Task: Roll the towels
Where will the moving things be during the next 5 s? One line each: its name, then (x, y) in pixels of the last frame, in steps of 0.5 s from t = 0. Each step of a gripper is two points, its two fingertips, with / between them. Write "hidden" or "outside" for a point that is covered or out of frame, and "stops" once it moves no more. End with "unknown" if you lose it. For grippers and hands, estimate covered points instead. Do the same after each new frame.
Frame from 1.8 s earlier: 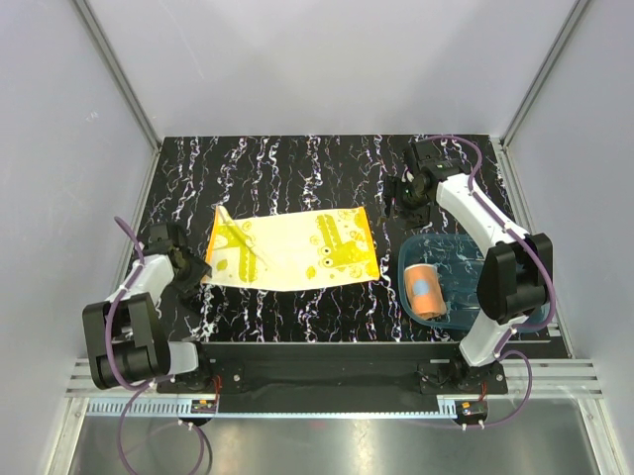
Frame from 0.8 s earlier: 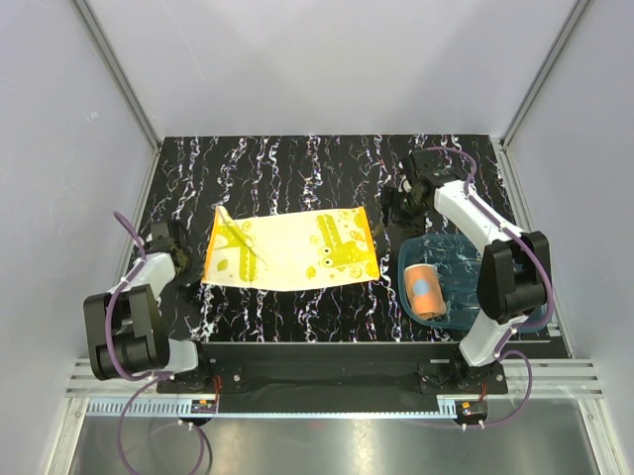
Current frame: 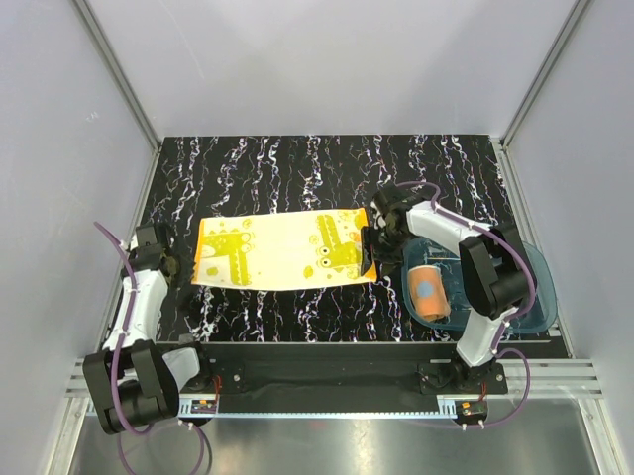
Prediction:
yellow patterned towel: (285, 249) (285, 250) (285, 251) (284, 252) (279, 243) (280, 239) (282, 238) (282, 237) (282, 237) (284, 237) (289, 237)
robot's left gripper: (190, 276)/(190, 276) (189, 276)/(189, 276) (189, 276)/(189, 276) (188, 269)/(188, 269) (187, 250)/(187, 250) (186, 232)/(186, 232) (194, 227)/(195, 227) (183, 219)/(194, 209) (183, 239)/(196, 230) (187, 256)/(202, 249) (189, 262)/(203, 255)
robot's right gripper: (363, 273)/(381, 275) (367, 278)/(381, 280) (374, 280)/(374, 280) (376, 267)/(376, 267) (369, 232)/(369, 232) (368, 220)/(368, 220) (364, 214)/(371, 215) (370, 200)/(387, 204) (371, 239)/(387, 244) (361, 235)/(377, 240) (364, 244)/(368, 246)

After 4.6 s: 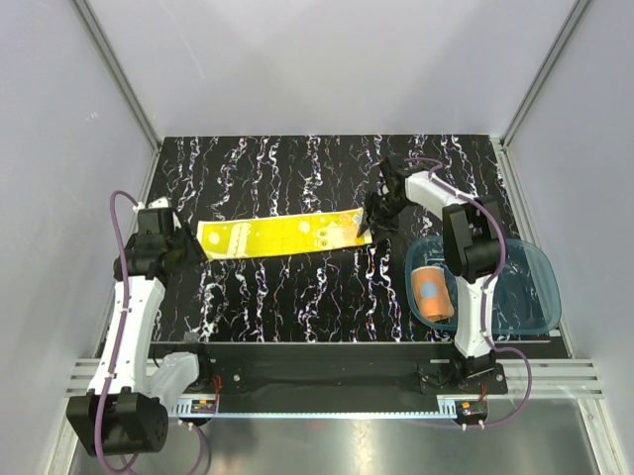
yellow patterned towel: (284, 237) (290, 237) (296, 237) (299, 237) (293, 237) (287, 237) (279, 238) (273, 238) stops
robot's left gripper: (188, 262)/(203, 255) (189, 261)/(204, 254) (191, 260)/(205, 253) (191, 259)/(205, 253) (192, 259)/(206, 252) (192, 259)/(206, 252) (192, 260)/(206, 253) (192, 260)/(206, 253) (190, 260)/(205, 253) (198, 259)/(213, 253) (231, 220)/(246, 216)
robot's right gripper: (360, 236)/(374, 241) (366, 245)/(366, 245) (378, 246)/(378, 246) (399, 239)/(399, 239) (365, 211)/(365, 211) (311, 211)/(311, 211) (278, 219)/(278, 219) (261, 228)/(261, 228) (227, 237)/(244, 232) (273, 211)/(291, 208) (320, 246)/(337, 247)

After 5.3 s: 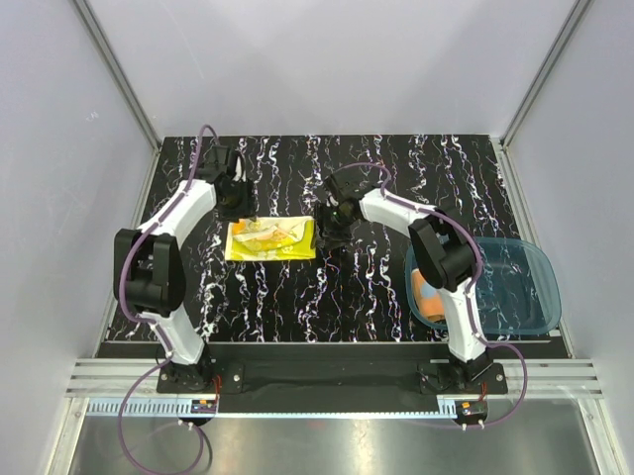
yellow patterned towel: (271, 238) (269, 240) (269, 243) (271, 245) (271, 246) (272, 247) (272, 249) (272, 250) (276, 252) stops
robot's left gripper: (239, 221)/(254, 219) (246, 237)/(260, 236) (259, 258)/(260, 258) (246, 252)/(257, 252) (249, 250)/(249, 250) (231, 248)/(231, 248) (212, 271)/(225, 266) (217, 266)/(231, 260) (228, 273)/(240, 267) (224, 256)/(236, 251) (257, 241)/(270, 242)
robot's right gripper: (313, 247)/(327, 248) (309, 252)/(309, 252) (313, 256)/(313, 256) (315, 258)/(315, 258) (315, 258)/(315, 258) (316, 259)/(316, 259) (318, 262)/(328, 262) (309, 237)/(316, 237) (306, 249)/(310, 249) (317, 263)/(323, 264) (339, 223)/(357, 223)

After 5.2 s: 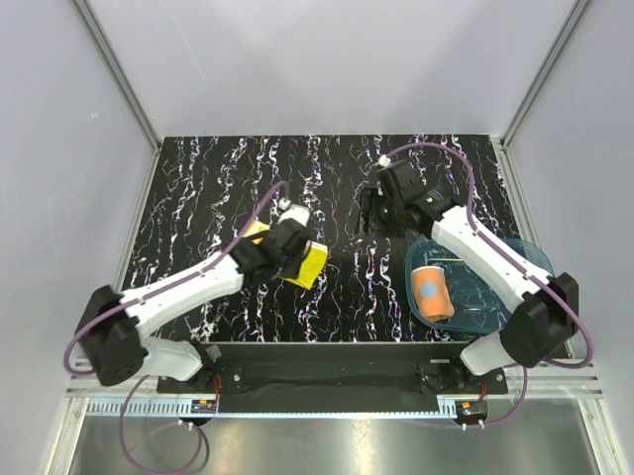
yellow patterned towel: (279, 254) (279, 254) (279, 254) (278, 254) (271, 249) (268, 246) (272, 248) (286, 253) (293, 256) (290, 257) (288, 259)
robot's left gripper: (280, 260)/(294, 264) (296, 273)/(311, 281) (301, 276)/(314, 283) (309, 280)/(309, 281) (289, 279)/(290, 279) (290, 279)/(290, 279) (291, 278)/(291, 278) (305, 285)/(306, 285) (315, 279)/(315, 279) (301, 270)/(301, 270) (290, 278)/(291, 278)
robot's right gripper: (357, 232)/(378, 234) (374, 241)/(398, 243) (374, 244)/(398, 246) (369, 246)/(393, 249) (331, 244)/(348, 253) (302, 251)/(315, 259) (308, 255)/(308, 255) (336, 245)/(352, 251) (351, 237)/(368, 241) (346, 240)/(361, 243) (311, 254)/(318, 255)

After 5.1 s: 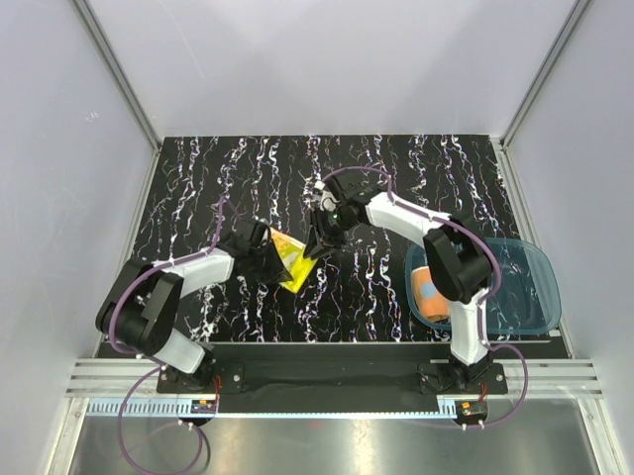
yellow patterned towel: (288, 259) (288, 259) (288, 259) (288, 259) (286, 258) (285, 259) (288, 262) (305, 272) (306, 278) (302, 280) (298, 283)
robot's left gripper: (290, 278)/(291, 278) (289, 278)/(290, 278) (266, 281)/(279, 277) (286, 266)/(301, 269) (288, 278)/(302, 283) (298, 281)/(307, 285) (308, 285)/(308, 285) (317, 299)/(317, 299) (315, 296)/(315, 296) (313, 295)/(313, 295) (304, 301)/(304, 301)
robot's right gripper: (305, 257)/(311, 258) (303, 262)/(306, 263) (304, 263)/(306, 263) (304, 263)/(306, 264) (304, 263)/(307, 263) (307, 260)/(309, 260) (313, 259)/(316, 260) (338, 248)/(350, 250) (349, 239)/(363, 241) (347, 255)/(360, 258) (325, 273)/(337, 275)

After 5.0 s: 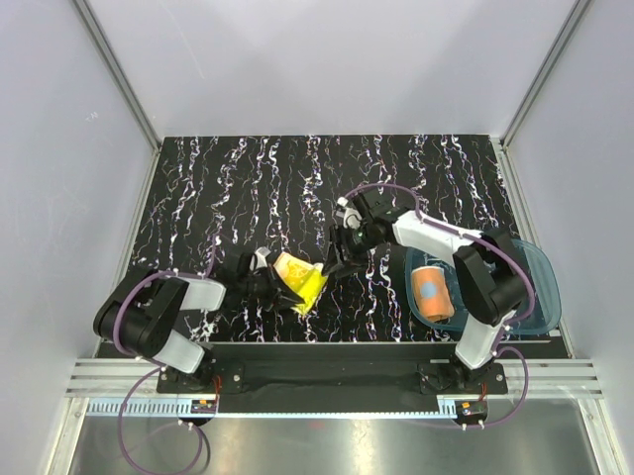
yellow patterned towel: (298, 283) (294, 281) (293, 281) (293, 280) (297, 280) (303, 283) (304, 283) (304, 285) (304, 289) (304, 294) (302, 297)
robot's left gripper: (303, 301)/(303, 301) (299, 301)/(299, 301) (297, 300)/(297, 300) (293, 299)/(294, 299) (286, 288)/(295, 286) (306, 295)/(317, 300) (306, 295)/(321, 303) (305, 298)/(317, 306) (308, 302)/(309, 303) (316, 312)/(316, 312) (316, 312)/(316, 312)
robot's right gripper: (324, 274)/(336, 275) (311, 284)/(329, 285) (303, 278)/(317, 279) (306, 279)/(309, 279) (316, 278)/(319, 278) (322, 280)/(325, 280) (322, 280)/(325, 280) (316, 280)/(322, 279) (315, 278)/(329, 279) (329, 249)/(349, 254) (329, 266)/(345, 273)

